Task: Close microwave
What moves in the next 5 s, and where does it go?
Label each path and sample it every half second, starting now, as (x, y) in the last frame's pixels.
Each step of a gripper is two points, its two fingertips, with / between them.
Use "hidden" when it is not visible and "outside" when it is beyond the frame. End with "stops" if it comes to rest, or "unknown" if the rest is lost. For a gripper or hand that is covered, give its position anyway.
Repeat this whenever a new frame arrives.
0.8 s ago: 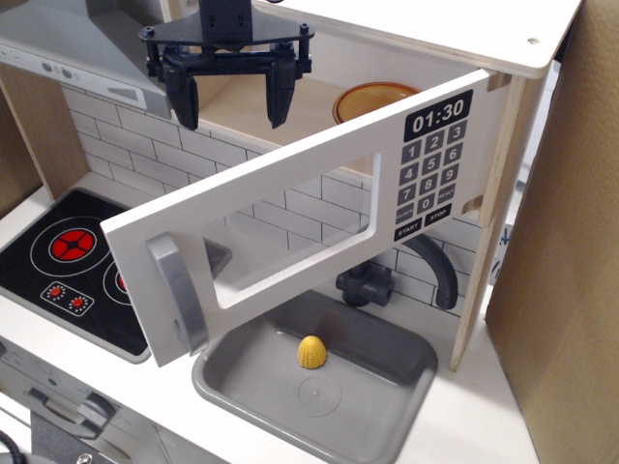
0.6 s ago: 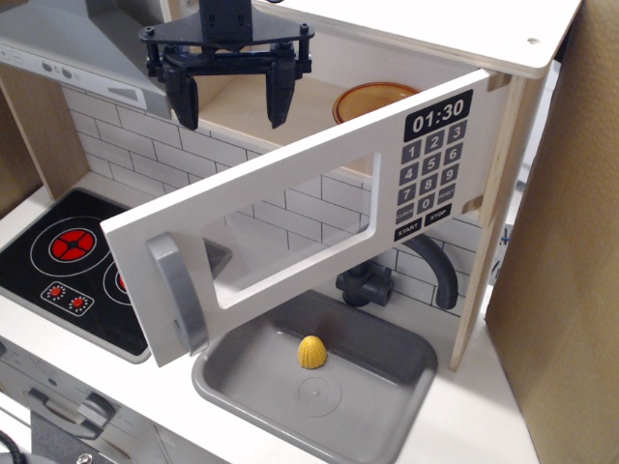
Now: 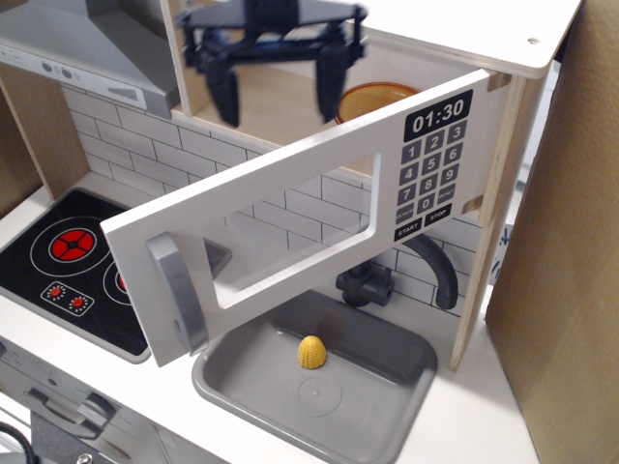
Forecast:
white microwave door: (308, 217) (308, 217) (308, 217) (308, 217) (303, 202) (300, 158) (309, 127) (324, 107) (333, 98) (337, 95) (337, 95)
black robot gripper: (233, 126)/(327, 122) (247, 122)/(350, 112) (269, 198)/(366, 185) (291, 274)/(383, 259) (287, 302)/(373, 290) (242, 239)/(323, 241) (223, 172)/(296, 183) (231, 149)/(299, 156) (237, 136)/(304, 140) (229, 144)/(299, 148) (214, 167)/(286, 173)

